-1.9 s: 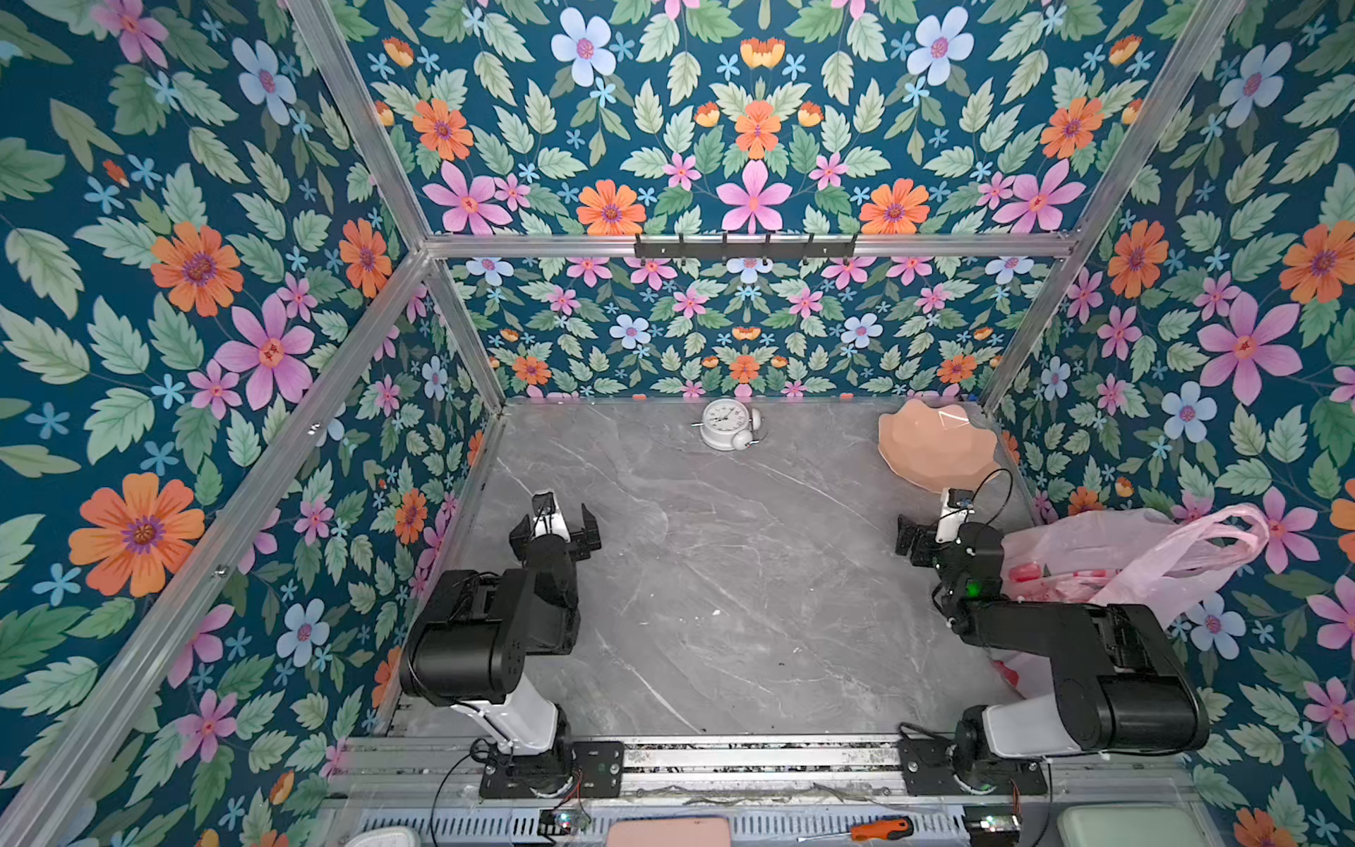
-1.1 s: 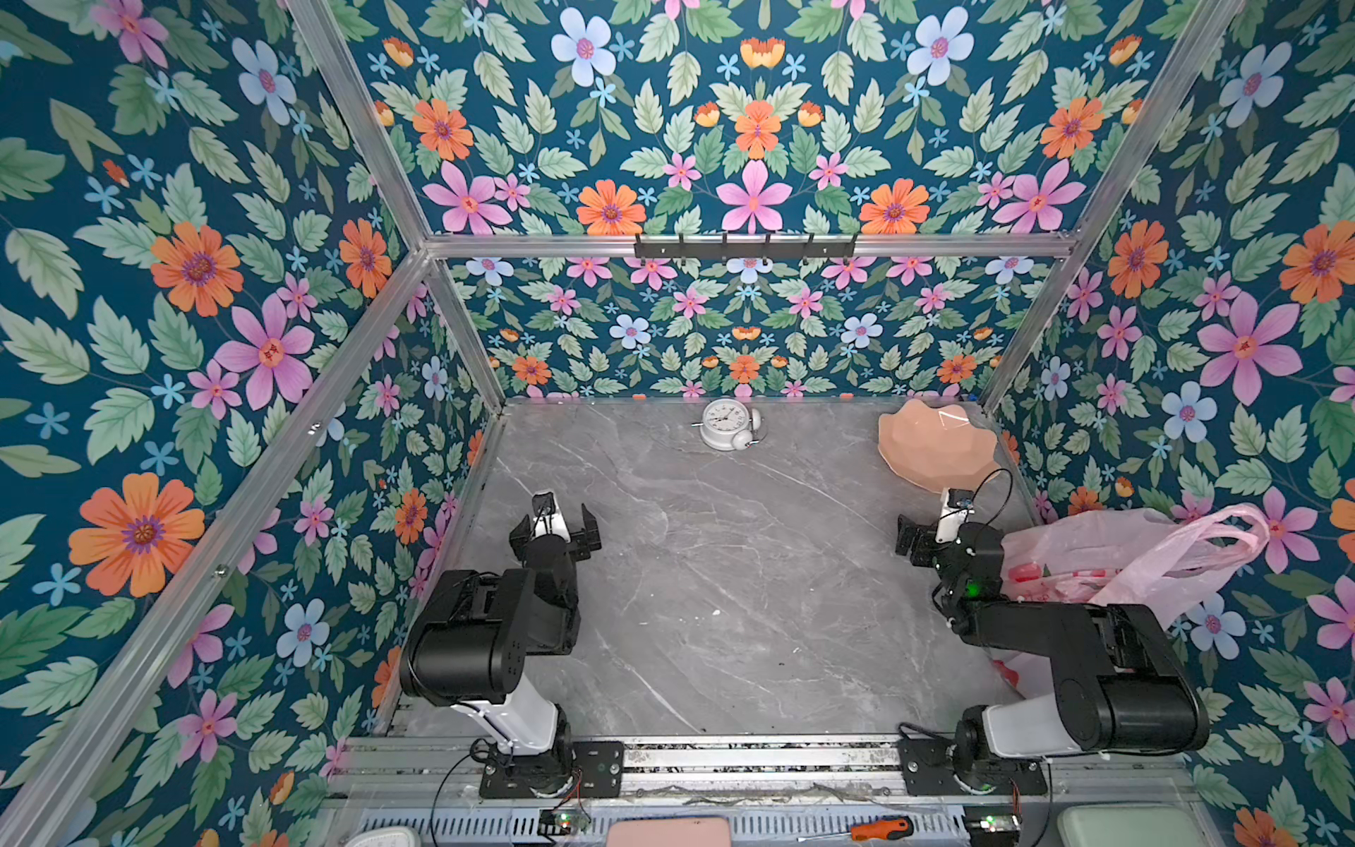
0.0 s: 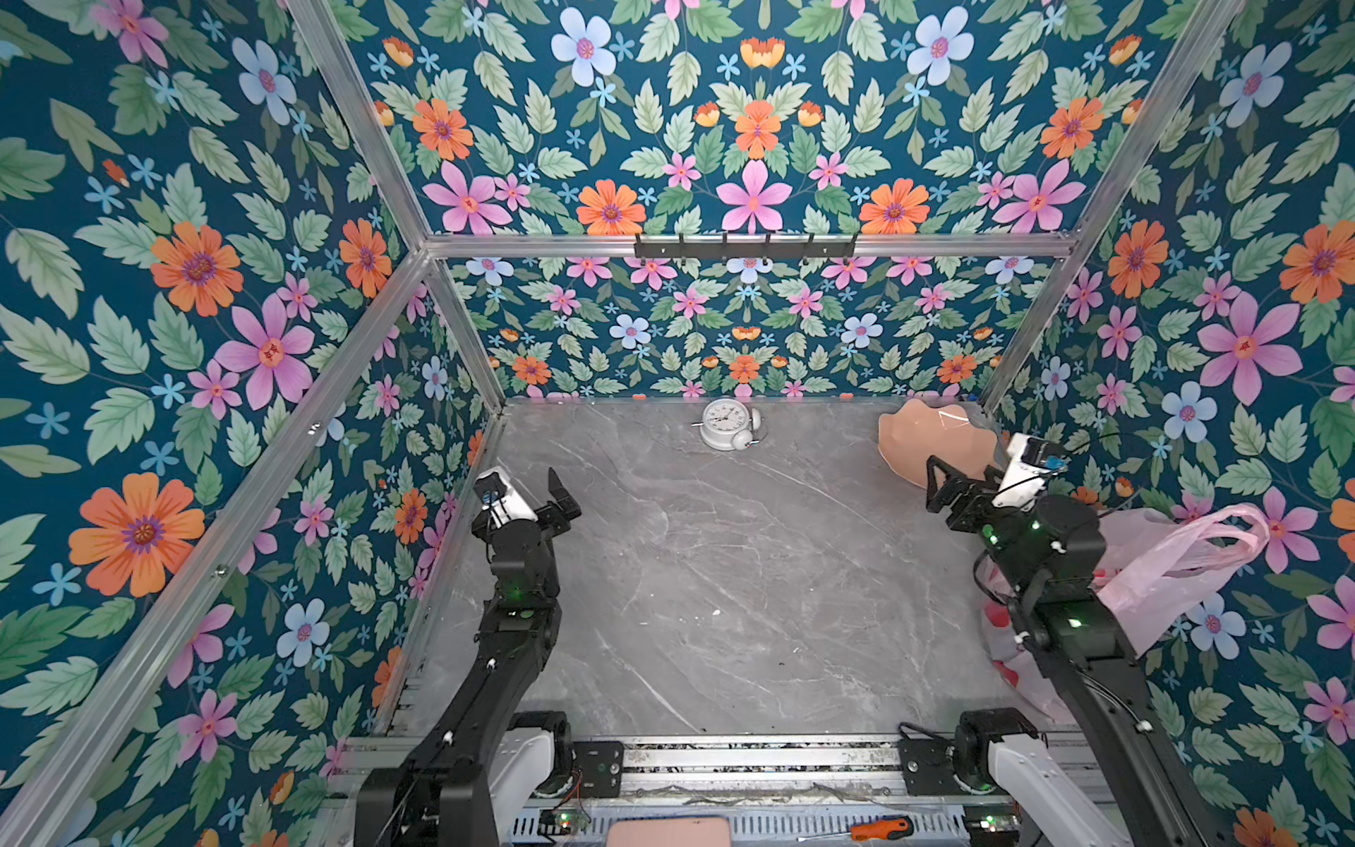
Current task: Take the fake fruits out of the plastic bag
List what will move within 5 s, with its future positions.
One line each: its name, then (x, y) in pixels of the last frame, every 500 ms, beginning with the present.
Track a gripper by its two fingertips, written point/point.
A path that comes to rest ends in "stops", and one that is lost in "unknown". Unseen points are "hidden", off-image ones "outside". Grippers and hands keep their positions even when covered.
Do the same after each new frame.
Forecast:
pink plastic bag: (1090, 593) (1090, 593) (1090, 593) (1090, 593) (1074, 599) (1052, 604) (986, 600) (834, 562) (746, 545) (719, 544) (718, 544)
robot's left gripper: (496, 496)/(550, 471) (531, 536)/(570, 503) (560, 534)/(599, 508) (559, 537)/(599, 513) (562, 541)/(600, 516) (563, 542)/(601, 516) (552, 517)/(591, 489) (530, 527)/(573, 495) (536, 531)/(581, 501) (571, 499)/(620, 479) (587, 467)/(647, 459)
robot's right gripper: (929, 460)/(983, 470) (1013, 501)/(1068, 534) (1121, 520)/(1204, 579) (1140, 513)/(1202, 567) (1147, 524)/(1174, 552) (1134, 520)/(1137, 523) (982, 491)/(985, 492) (826, 444)/(828, 443) (759, 470)/(761, 469) (757, 498)/(788, 481) (745, 486)/(785, 472)

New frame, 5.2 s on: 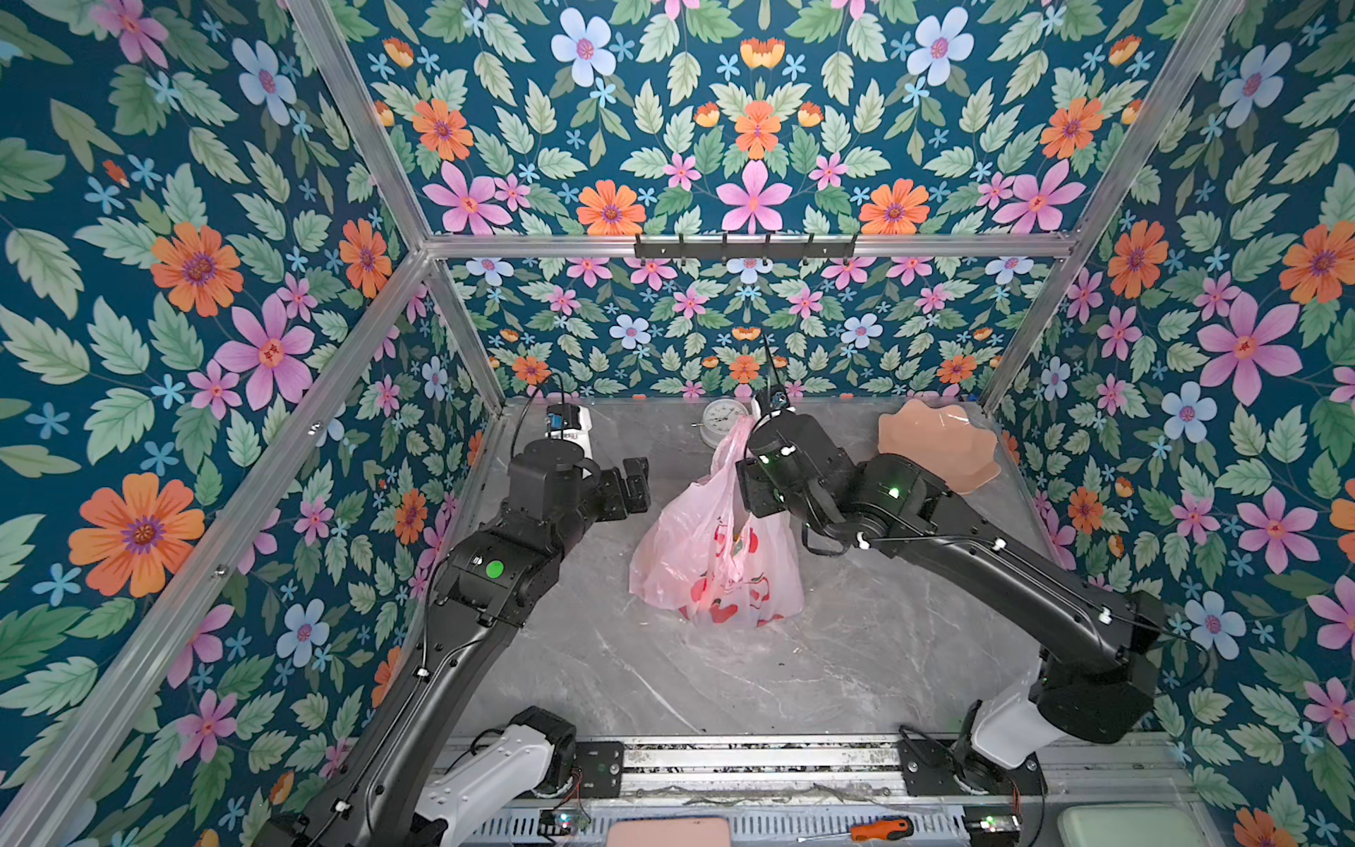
pink plastic bag: (718, 544) (722, 542) (721, 542) (720, 542) (722, 517) (717, 499) (702, 521) stops
robot's left gripper: (589, 468)/(650, 462) (639, 456)/(702, 459) (710, 432)/(772, 444) (715, 413)/(741, 415) (671, 377)/(672, 377) (601, 449)/(602, 448) (572, 540)/(573, 539) (532, 532)/(570, 506) (610, 489)/(661, 485) (616, 499)/(657, 506) (596, 500)/(607, 499)
robot's right gripper: (741, 468)/(784, 456) (778, 451)/(818, 444) (797, 460)/(814, 459) (781, 446)/(807, 445) (809, 394)/(811, 395) (833, 463)/(835, 464) (830, 525)/(833, 526) (824, 514)/(826, 515) (819, 511)/(822, 512) (824, 512)/(827, 513) (839, 513)/(842, 514)

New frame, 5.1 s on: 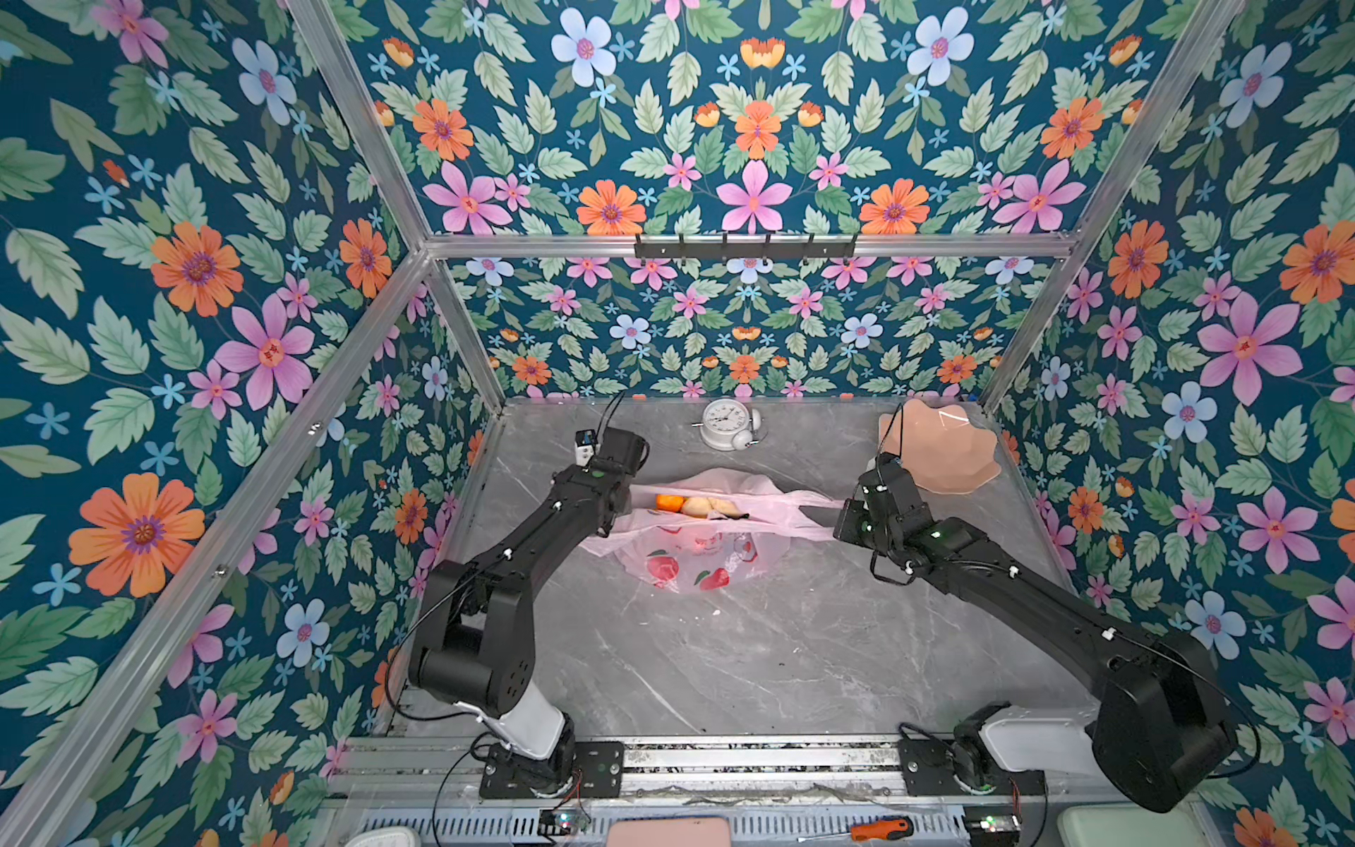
pink plastic bag: (705, 529) (711, 529) (717, 529) (716, 529) (709, 529) (709, 527) (727, 523) (738, 526) stops
beige pear: (697, 508) hidden hidden hidden (694, 515) (705, 512) (721, 517) (730, 521) stops
beige pear: (722, 508) hidden hidden hidden (720, 506) (730, 504) (749, 511) (762, 517) stops
green fruit: hidden hidden hidden hidden hidden (762, 495) (785, 511) (796, 520) stops
orange fruit: (669, 502) (666, 506) (664, 511) (663, 512) (665, 510) (673, 512) (695, 507) stops
robot's left gripper: (593, 502)/(594, 501) (645, 488)/(646, 488) (633, 497)/(634, 497) (631, 495)/(633, 495) (630, 502)/(631, 502) (620, 511)/(621, 511) (638, 479)/(639, 478) (619, 474)/(655, 468) (623, 492)/(667, 482) (640, 529)/(642, 528) (659, 541)/(661, 541)
robot's right gripper: (846, 516)/(848, 517) (821, 499)/(854, 503) (789, 505)/(832, 483) (756, 535)/(799, 508) (760, 492)/(799, 475) (807, 470)/(809, 469) (824, 501)/(826, 501) (827, 513)/(829, 513) (816, 517)/(818, 517) (831, 512)/(833, 513) (817, 497)/(818, 498)

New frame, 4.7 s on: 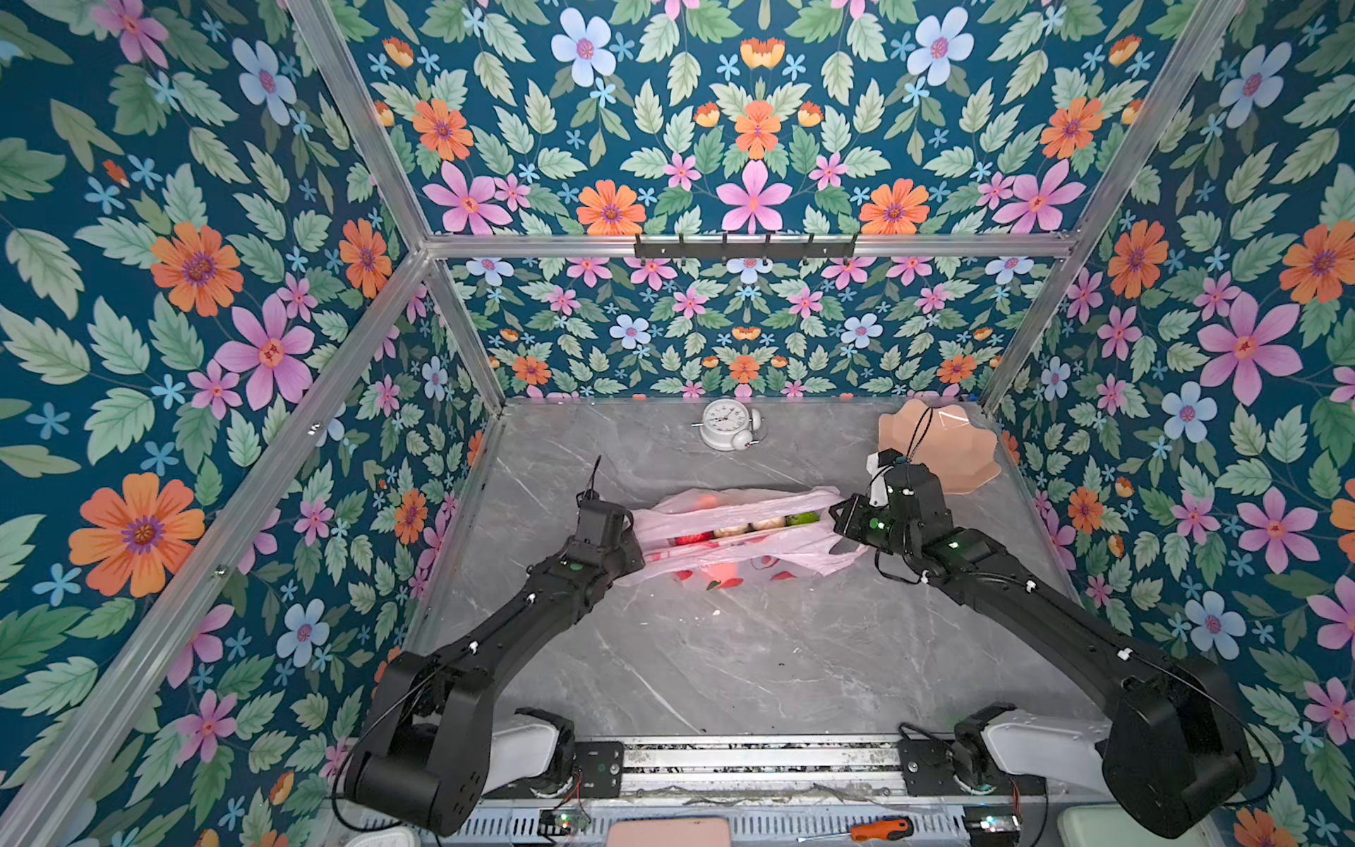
dark grape bunch: hidden (735, 544) (737, 546) (744, 548) (756, 543) (768, 539) stops
yellow banana: hidden (705, 515) (706, 515) (707, 515) hidden hidden hidden hidden hidden hidden (730, 498)
robot's left gripper: (624, 549)/(625, 548) (663, 541)/(664, 541) (670, 538)/(671, 538) (683, 541)/(685, 541) (670, 541)/(671, 540) (657, 535)/(659, 534) (644, 529)/(685, 528) (647, 493)/(678, 503) (654, 478)/(656, 479) (647, 497)/(686, 495) (657, 531)/(660, 530)
robot's right gripper: (832, 508)/(834, 509) (813, 484)/(823, 488) (811, 495)/(856, 500) (790, 518)/(836, 520) (825, 535)/(827, 535) (835, 532)/(837, 533) (826, 528)/(827, 528) (821, 531)/(823, 531) (823, 539)/(825, 540) (814, 541)/(816, 541) (820, 526)/(822, 527)

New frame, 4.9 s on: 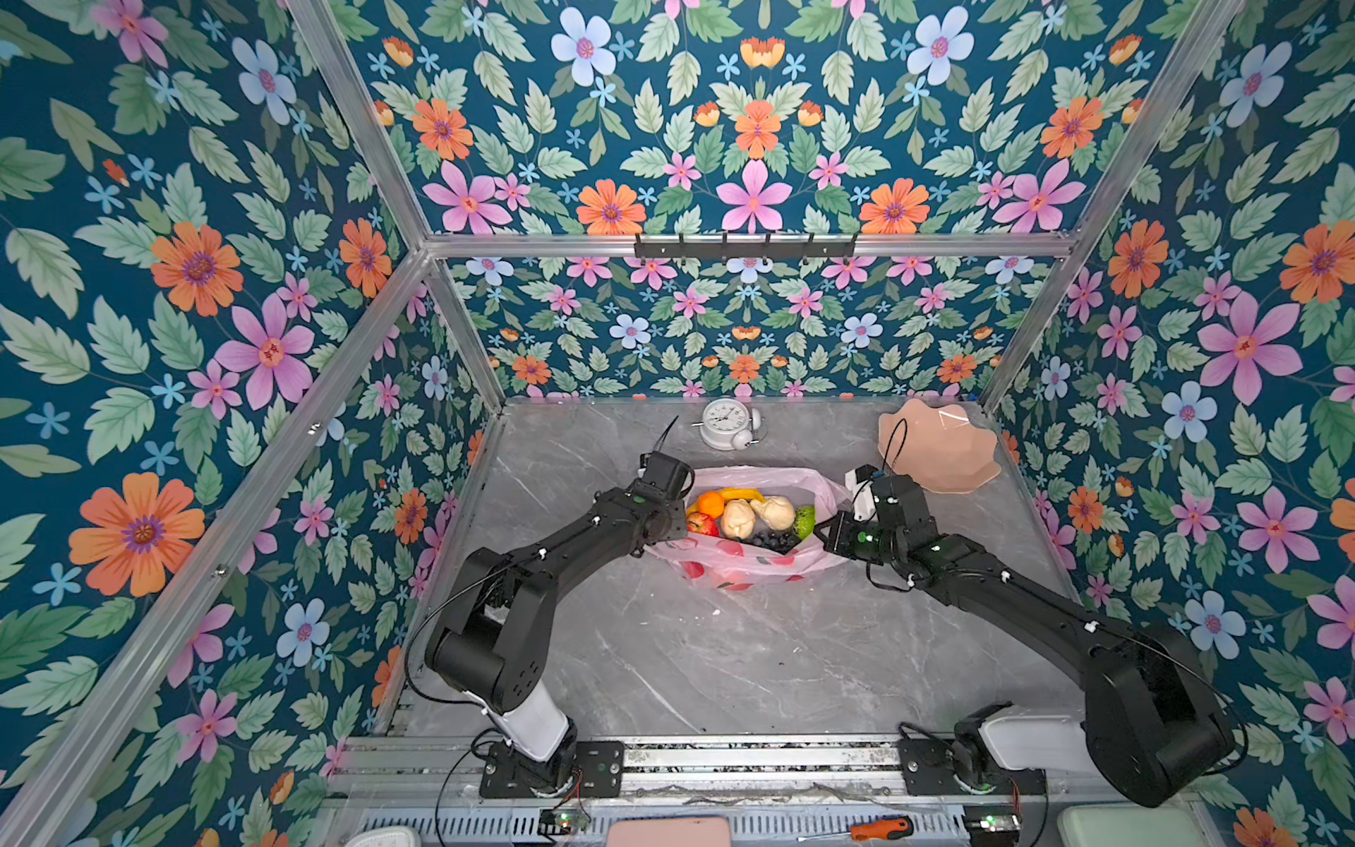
dark grape bunch: (771, 540) (771, 536) (769, 536) hidden hidden (741, 541) (743, 544) (749, 547) (749, 550) (753, 551) (765, 544)
yellow banana: (730, 498) (727, 498) (724, 498) (713, 506) (707, 510) (721, 496) (718, 504) (712, 515) (714, 517) hidden (692, 515)
robot's left gripper: (654, 524)/(672, 522) (648, 535)/(649, 535) (650, 524)/(651, 524) (642, 526)/(643, 526) (639, 535)/(640, 535) (663, 538)/(664, 538) (652, 545)/(653, 545) (650, 562)/(651, 562) (664, 574)/(665, 574) (629, 558)/(667, 558) (637, 509)/(655, 510)
robot's right gripper: (815, 529)/(816, 530) (818, 521)/(821, 524) (805, 507)/(848, 496) (817, 484)/(831, 476) (809, 495)/(812, 495) (794, 493)/(836, 491) (804, 535)/(820, 535) (815, 553)/(817, 554) (824, 561)/(826, 562) stops

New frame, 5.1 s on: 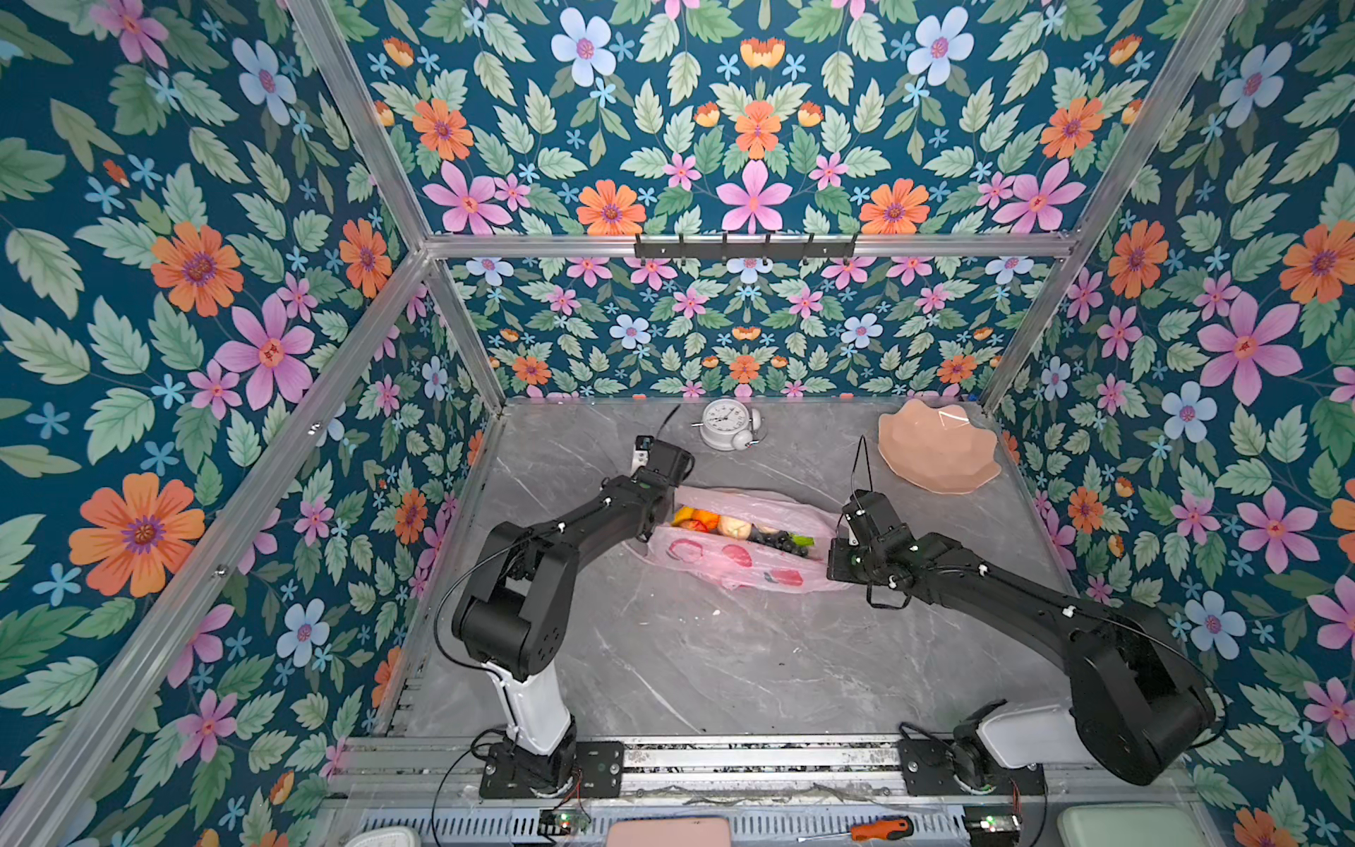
pink plastic bag: (743, 540) (677, 529) stops
red apple: (690, 529) (644, 538) (635, 548) stops
beige pear: (735, 527) (684, 519) (664, 519) stops
beige pear: hidden (714, 508) (689, 499) stops
green fruit: (800, 542) (741, 512) (720, 495) stops
dark grape bunch: (769, 542) (709, 531) (695, 533) stops
orange fruit: (705, 519) (652, 517) (634, 524) stops
yellow banana: (692, 515) (637, 517) (653, 503) hidden hidden hidden hidden hidden hidden hidden hidden
robot's left gripper: (639, 501)/(642, 501) (579, 520)/(581, 519) (608, 531)/(610, 531) (600, 536)/(601, 536) stops
robot's right gripper: (835, 561)/(836, 561) (771, 525)/(772, 525) (743, 513)/(755, 512) (741, 531)/(770, 529) (756, 544)/(780, 543) (789, 514)/(821, 517) (921, 503)/(949, 529) (955, 489)/(971, 518) (954, 483)/(963, 503) (955, 489)/(958, 500) (955, 497)/(956, 502)

